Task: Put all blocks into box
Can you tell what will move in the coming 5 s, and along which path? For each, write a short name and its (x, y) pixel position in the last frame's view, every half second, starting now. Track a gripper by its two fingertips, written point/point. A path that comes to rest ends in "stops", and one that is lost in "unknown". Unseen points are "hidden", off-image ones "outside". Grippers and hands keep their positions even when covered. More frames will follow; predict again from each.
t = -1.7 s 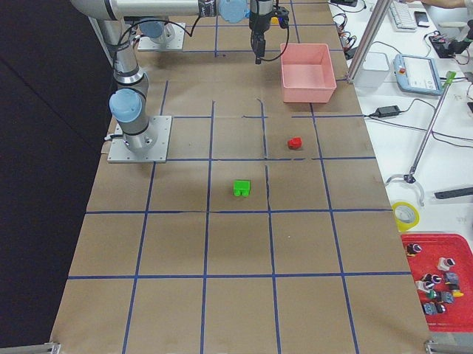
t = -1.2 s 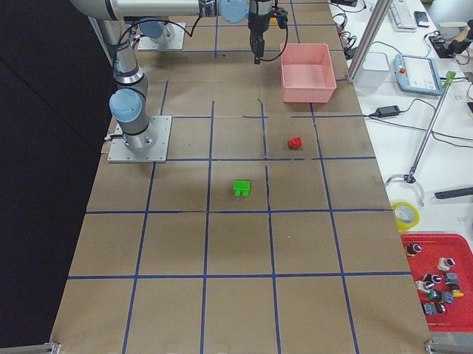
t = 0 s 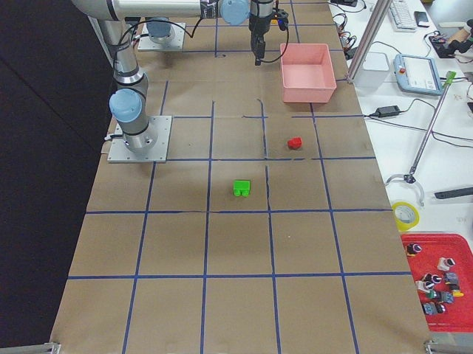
green block: (242, 188) (242, 188) (242, 188) (242, 188) (242, 188) (242, 188) (242, 188) (243, 186) (245, 181) (247, 177) (260, 145)
robot's left gripper: outside outside outside outside outside outside (253, 5)/(243, 10) (251, 12)/(241, 16) (248, 13)/(239, 16) (246, 13)/(244, 14) (249, 6)/(248, 7)
robot's right gripper: (255, 52)/(258, 65) (253, 54)/(256, 68) (256, 64)/(258, 78) (259, 98)/(262, 115) (254, 140)/(257, 158) (248, 164)/(248, 183) (243, 176)/(242, 195) (241, 178)/(241, 197) (241, 181)/(241, 197) (243, 183)/(242, 195) (262, 148)/(264, 160)

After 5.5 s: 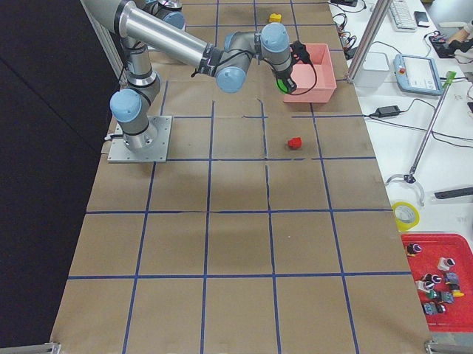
green block: (285, 85) (295, 79) (306, 72) (313, 71) (316, 72) stops
red block: (295, 143) (295, 143) (295, 143) (295, 143) (295, 143) (295, 143) (295, 143) (295, 143) (295, 144) (299, 125) (306, 85)
robot's left gripper: outside outside outside outside (300, 16)/(300, 17) (304, 47)/(305, 48) (303, 45)/(308, 53) (302, 16)/(308, 24) outside outside outside
robot's right gripper: (283, 82)/(290, 93) (295, 48)/(303, 57) (301, 43)/(312, 54) (300, 43)/(312, 56) (299, 77)/(307, 93) (287, 114)/(293, 130) (288, 132)/(292, 148) (293, 138)/(297, 153) (294, 141)/(296, 151) (296, 135)/(297, 141) (307, 74)/(310, 80)

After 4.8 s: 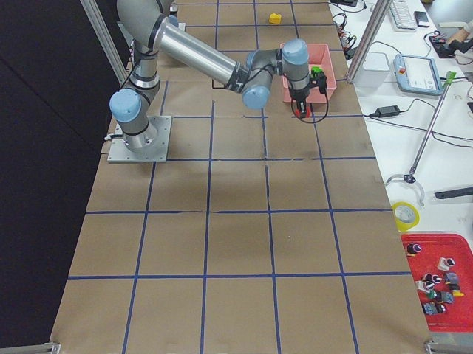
red block: (302, 112) (311, 51) (308, 51) (300, 78) hidden hidden hidden hidden hidden hidden hidden
yellow block: (275, 18) hidden hidden hidden hidden hidden (282, 7) hidden hidden (312, 15) (309, 33)
robot's left gripper: outside outside (281, 7)/(277, 13) (278, 16)/(273, 22) (275, 19)/(272, 24) (276, 19)/(275, 21) (279, 14)/(279, 14) outside outside (304, 13)/(304, 14) (310, 47)/(311, 48)
robot's right gripper: (302, 110)/(303, 116) (310, 36)/(313, 43) (310, 33)/(314, 40) (310, 40)/(321, 52) (292, 48)/(300, 63) (271, 38)/(277, 52) (248, 27)/(249, 43) (234, 45)/(234, 60) (232, 47)/(233, 62) stops

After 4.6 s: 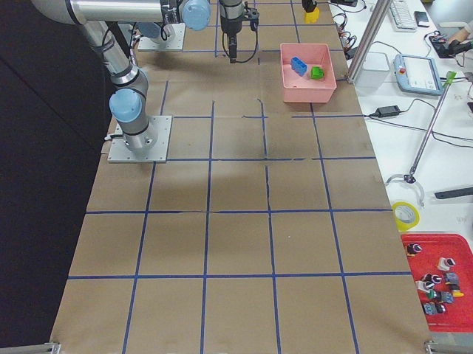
yellow block: (312, 15) (308, 39) (305, 62) stops
robot's left gripper: (306, 21)/(307, 22) (310, 52)/(312, 53) (309, 46)/(316, 53) (300, 13)/(306, 21) outside outside outside outside outside stops
robot's right gripper: (232, 47)/(233, 63) (232, 48)/(233, 64) (228, 57)/(229, 71) (230, 59)/(230, 74) (236, 54)/(237, 68) stops

